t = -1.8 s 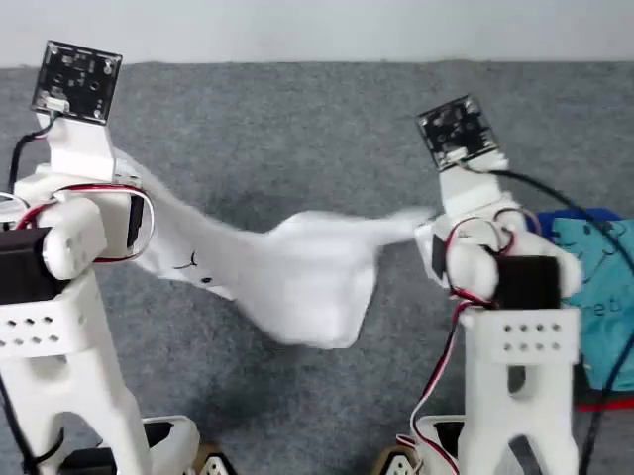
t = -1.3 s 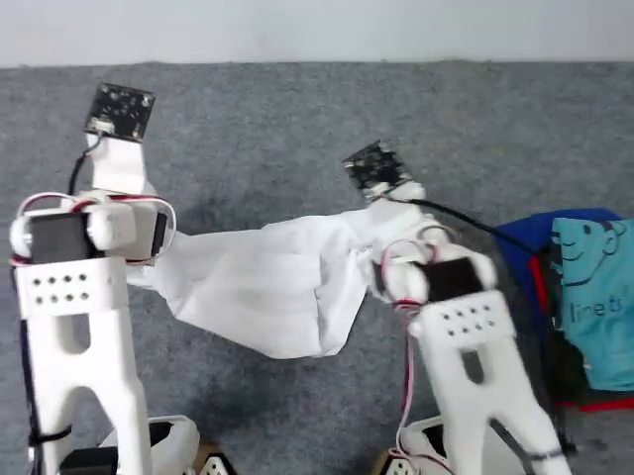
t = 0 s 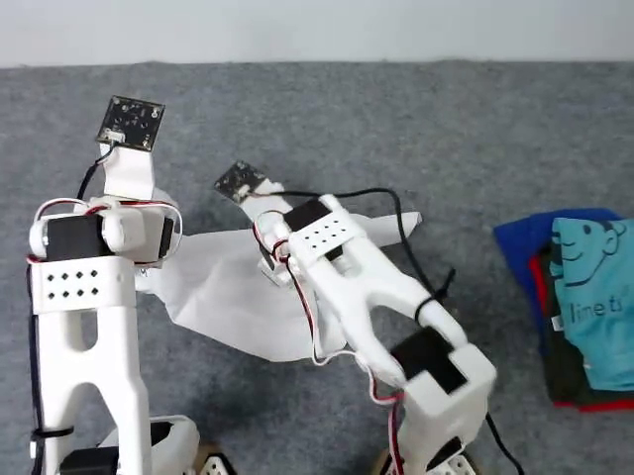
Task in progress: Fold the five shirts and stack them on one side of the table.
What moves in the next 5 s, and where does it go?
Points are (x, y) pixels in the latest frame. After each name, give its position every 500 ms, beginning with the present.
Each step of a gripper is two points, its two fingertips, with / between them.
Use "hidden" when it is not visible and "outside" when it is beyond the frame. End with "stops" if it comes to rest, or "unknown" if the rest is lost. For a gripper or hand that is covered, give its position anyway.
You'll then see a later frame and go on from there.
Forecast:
white printed T-shirt: (275, 275) (344, 262) (413, 248) (415, 246) (373, 252) (342, 262) (357, 283) (371, 304) (374, 309) (374, 309) (366, 301)
left gripper: (142, 212)/(154, 212) (96, 176)/(109, 178) (51, 141)/(64, 143) (52, 142)/(70, 145) (84, 168)/(112, 172) (126, 191)/(160, 197) (207, 208)/(237, 216) (287, 225)/(314, 235) (309, 240)/(332, 250) (315, 248)/(330, 255) (277, 238)/(287, 240)
right gripper: (274, 242)/(288, 231) (412, 192)/(428, 186) (549, 141)/(568, 142) (548, 102)/(568, 103) (453, 72)/(474, 68) (382, 65)/(402, 57) (407, 152)/(422, 147) (432, 240)/(443, 236) (437, 257)/(447, 254) (438, 257)/(448, 254) (460, 242)/(472, 238)

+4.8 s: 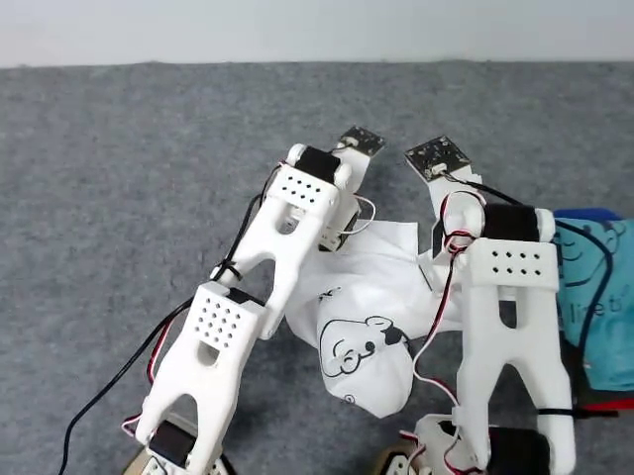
white printed T-shirt: (374, 309) (354, 289) (333, 268) (316, 271) (316, 334) (328, 278) (313, 241) (317, 233) (316, 261) (312, 280) (312, 295)
left gripper: (318, 246)/(326, 249) (215, 225)/(228, 225) (112, 203)/(129, 201) (24, 201)/(40, 196) (7, 253)/(10, 241) (46, 184)/(66, 182) (111, 141)/(128, 139) (160, 139)/(171, 139) (164, 184)/(174, 184) (149, 216)/(158, 215) (148, 251)/(157, 251)
right gripper: (438, 257)/(448, 254) (492, 218)/(509, 213) (547, 179)/(569, 172) (598, 180)/(621, 172) (629, 270)/(632, 262) (593, 98)/(602, 96) (460, 70)/(472, 66) (421, 74)/(432, 72) (407, 128)/(417, 126) (413, 195)/(423, 191) (420, 285)/(429, 281)

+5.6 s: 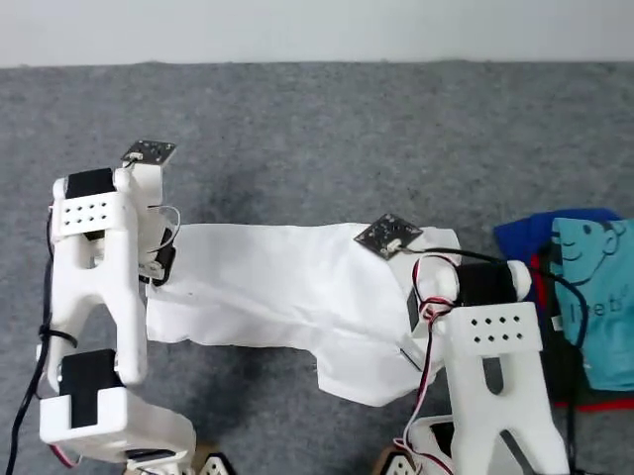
left gripper: (151, 287)/(160, 286) (150, 290)/(159, 289) (137, 295)/(159, 297) (120, 281)/(155, 282) (135, 271)/(169, 272) (168, 274)/(197, 277) (188, 276)/(214, 280) (185, 273)/(211, 276) (178, 264)/(205, 268) (170, 255)/(199, 259) (147, 261)/(176, 264)
right gripper: (416, 331)/(425, 327) (405, 340)/(414, 336) (397, 346)/(413, 336) (424, 307)/(445, 297) (438, 275)/(459, 267) (430, 265)/(450, 258) (429, 257)/(446, 252) (433, 264)/(446, 257) (430, 288)/(440, 275) (426, 312)/(434, 294) (405, 343)/(414, 320)

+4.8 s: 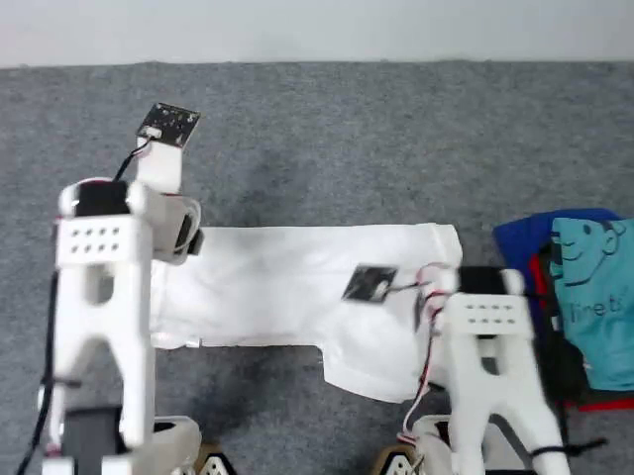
white printed T-shirt: (317, 298) (317, 298) (317, 298) (315, 297) (307, 293) (301, 285) (298, 282) stops
left gripper: (165, 249)/(195, 253) (118, 278)/(148, 281) (107, 285)/(136, 287) stops
right gripper: (424, 327)/(431, 305) (376, 367)/(388, 344) (367, 382)/(379, 362) (366, 373)/(372, 366) (358, 346)/(364, 338) (366, 306)/(373, 297) (360, 286)/(368, 275) (359, 280)/(369, 265) (365, 288)/(377, 268) (383, 302)/(397, 283) (407, 288)/(420, 271)

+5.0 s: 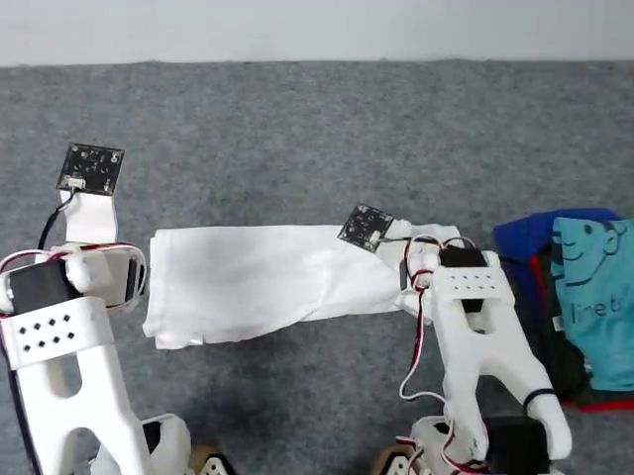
white printed T-shirt: (297, 278) (301, 280) (303, 281) (303, 282) (303, 282) (303, 282) (303, 282) (305, 282) (269, 284) (286, 283) (310, 280)
left gripper: (109, 288)/(140, 290) (109, 288)/(140, 290) (109, 288)/(140, 290) (113, 288)/(147, 288) (121, 289)/(160, 285) (137, 301)/(177, 295) (148, 309)/(188, 304) (160, 303)/(184, 303) (118, 296)/(132, 293) (181, 261)/(192, 261) (268, 260)/(277, 262)
right gripper: (407, 288)/(420, 271) (419, 300)/(431, 282) (426, 307)/(435, 288) (425, 300)/(435, 283) (422, 284)/(439, 273) (421, 277)/(441, 269) (421, 277)/(441, 269) (421, 277)/(441, 269) (421, 277)/(441, 269) (422, 277)/(442, 269) (462, 276)/(483, 273)

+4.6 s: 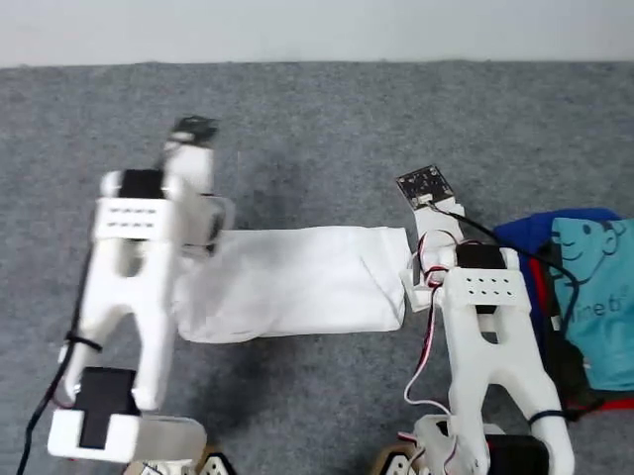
white printed T-shirt: (293, 282) (314, 280) (335, 278) (343, 278) stops
left gripper: (200, 252)/(210, 253) (285, 261)/(293, 264) (369, 270)/(377, 275) (365, 240)/(378, 246) (339, 200)/(358, 208) (286, 200)/(306, 208) (271, 234)/(286, 241) (268, 230)/(280, 235) (267, 224)/(279, 228) (264, 229)/(275, 233) (262, 233)/(272, 237)
right gripper: (422, 277)/(442, 269) (472, 276)/(493, 274) (522, 275)/(544, 278) (537, 272)/(559, 276) (543, 267)/(565, 272) (488, 264)/(509, 263) (394, 276)/(415, 264) (364, 275)/(383, 263) (377, 229)/(396, 219) (399, 225)/(416, 219) (406, 251)/(421, 246)

